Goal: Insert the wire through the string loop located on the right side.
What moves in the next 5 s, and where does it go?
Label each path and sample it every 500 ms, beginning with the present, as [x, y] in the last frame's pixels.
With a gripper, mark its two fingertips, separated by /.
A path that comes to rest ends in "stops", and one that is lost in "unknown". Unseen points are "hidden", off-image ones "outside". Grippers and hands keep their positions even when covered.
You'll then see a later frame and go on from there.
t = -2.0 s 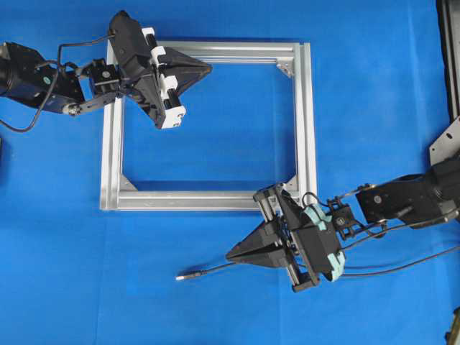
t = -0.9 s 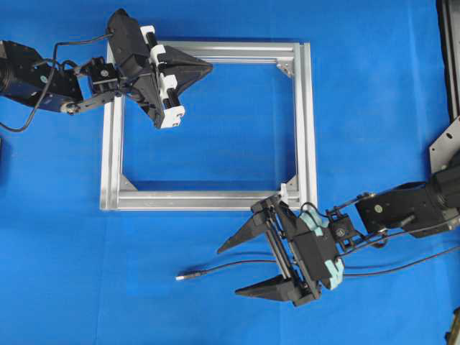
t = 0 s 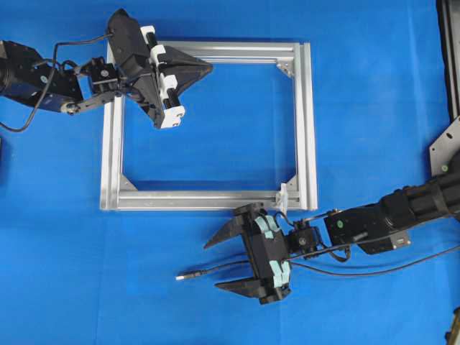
black wire with plug: [319, 270] [318, 269] [318, 268] [318, 267] [318, 267] [318, 267] [318, 267] [323, 268] [353, 273] [383, 274] [402, 260]
robot's right gripper: [214, 289]/[205, 246] [212, 271]/[210, 263] [212, 269]/[211, 268] [213, 272]/[213, 271] [215, 273]/[214, 272] [215, 273]/[214, 272] [214, 273]/[214, 272] [214, 273]/[214, 272] [244, 265]/[243, 263] [315, 250]/[315, 249] [349, 238]/[349, 236]

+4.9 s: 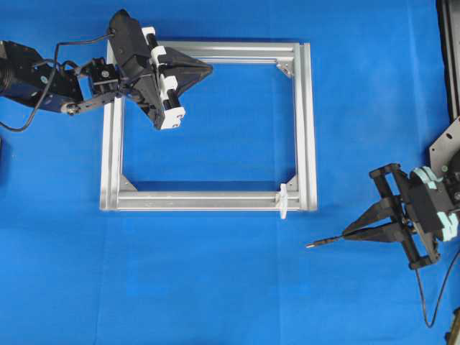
black wire with plug: [404, 263] [396, 248] [392, 238] [391, 236] [391, 236] [389, 238] [386, 240] [371, 244] [364, 246] stops
robot's left gripper: [211, 71]/[212, 74] [211, 70]/[212, 73] [211, 71]/[212, 74] [211, 71]/[212, 74] [211, 71]/[212, 74] [211, 71]/[212, 74] [211, 71]/[212, 74] [211, 71]/[212, 74] [214, 84]/[215, 87] [213, 190]/[213, 193] [226, 209]/[225, 212]
robot's right gripper: [348, 238]/[348, 237] [342, 219]/[342, 217] [339, 194]/[338, 193] [338, 194]/[338, 193] [338, 194]/[338, 193] [338, 194]/[338, 193] [332, 197]/[332, 195] [295, 207]/[295, 206] [290, 207]/[290, 206] stops

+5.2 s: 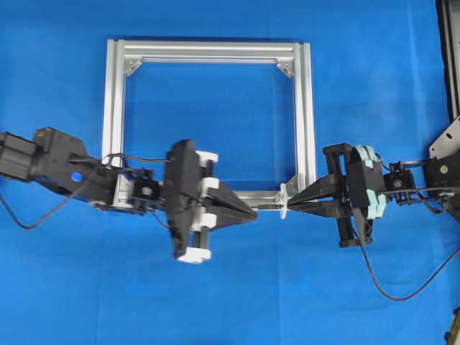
black wire with plug: [364, 246] [364, 246] [364, 246] [364, 246] [364, 246] [364, 246] [364, 246] [364, 247] [362, 248] [351, 248] [311, 228]
robot's left gripper: [252, 217]/[251, 220] [269, 216]/[269, 220] [270, 192]/[266, 243] [269, 190]/[267, 237] [269, 190]/[267, 237] [269, 190]/[267, 237] [264, 209]/[264, 220] [264, 211]/[264, 218] [264, 213]/[264, 219] [247, 210]/[246, 217] [177, 198]/[176, 205]
robot's right gripper: [290, 207]/[290, 206] [290, 207]/[290, 206] [290, 207]/[290, 206] [290, 207]/[290, 206] [290, 208]/[290, 207] [290, 208]/[290, 207] [290, 208]/[290, 207] [291, 210]/[290, 208] [293, 234]/[287, 185] stops

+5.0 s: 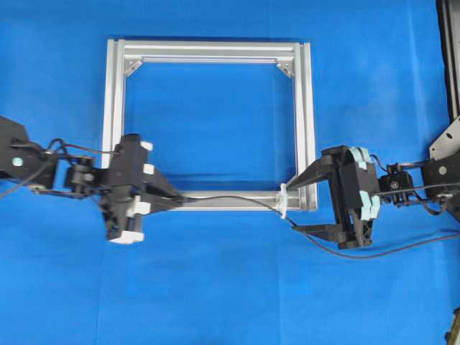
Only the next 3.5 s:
black wire with plug: [310, 228] [287, 213] [278, 213] [283, 211] stops
robot's left gripper: [176, 198]/[176, 205] [121, 187]/[120, 193] [101, 200]/[100, 206] [105, 185]/[97, 224] [106, 179]/[97, 224] [103, 177]/[93, 223] [103, 176]/[92, 222] unknown
robot's right gripper: [293, 233]/[288, 185] [291, 233]/[286, 185] [291, 233]/[286, 185] [291, 234]/[286, 186] [293, 235]/[287, 187] [305, 234]/[296, 181] [305, 234]/[296, 181] unknown

